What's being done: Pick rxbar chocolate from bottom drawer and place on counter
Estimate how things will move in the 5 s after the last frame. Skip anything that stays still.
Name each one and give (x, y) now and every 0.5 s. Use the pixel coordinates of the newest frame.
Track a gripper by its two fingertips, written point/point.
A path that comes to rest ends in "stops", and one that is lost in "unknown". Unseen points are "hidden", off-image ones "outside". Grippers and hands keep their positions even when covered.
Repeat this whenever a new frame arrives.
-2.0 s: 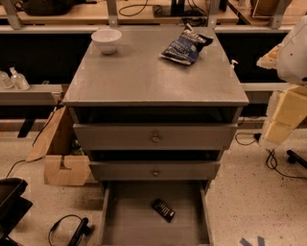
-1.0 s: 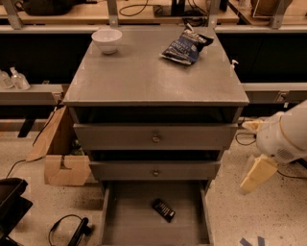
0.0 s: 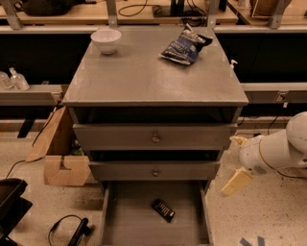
robot gripper: (223, 194)/(231, 138) (208, 203)/(218, 150) (181, 222)/(194, 172) (172, 225)/(186, 179) (163, 228)/(177, 186) (158, 231)/(172, 195) (156, 232)/(169, 199) (159, 226)/(172, 194) (158, 225)/(172, 194) (157, 228)/(170, 196) (155, 228)/(169, 198)

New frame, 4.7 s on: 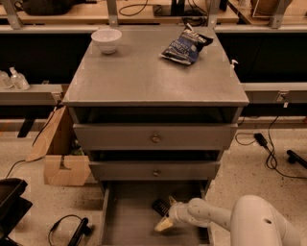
black rxbar chocolate bar: (163, 210) (163, 210) (163, 210) (163, 212) (163, 212) (163, 211) (165, 208) (173, 201) (185, 185) (196, 169) (195, 167)
robot gripper: (156, 229)/(170, 197) (154, 228)/(168, 199) (153, 227)/(166, 200) (154, 220)/(162, 203) (156, 215)/(161, 204) (156, 214)/(162, 203) (158, 211)/(163, 198) (166, 204)/(169, 191) (177, 189)/(181, 175) (186, 173)/(192, 159) (185, 170)/(190, 156)

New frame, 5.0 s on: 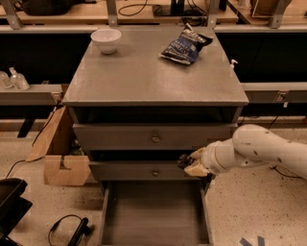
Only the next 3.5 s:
black rxbar chocolate bar: (195, 167) (189, 142) (191, 111) (198, 77) (209, 54) (209, 55) (208, 56) (190, 77)
robot gripper: (185, 170)/(190, 156) (177, 145)/(183, 129) (179, 115)/(185, 98) (185, 81)/(192, 63) (196, 55)/(203, 40) (197, 56)/(204, 41) (196, 58)/(203, 43) (192, 67)/(206, 38)

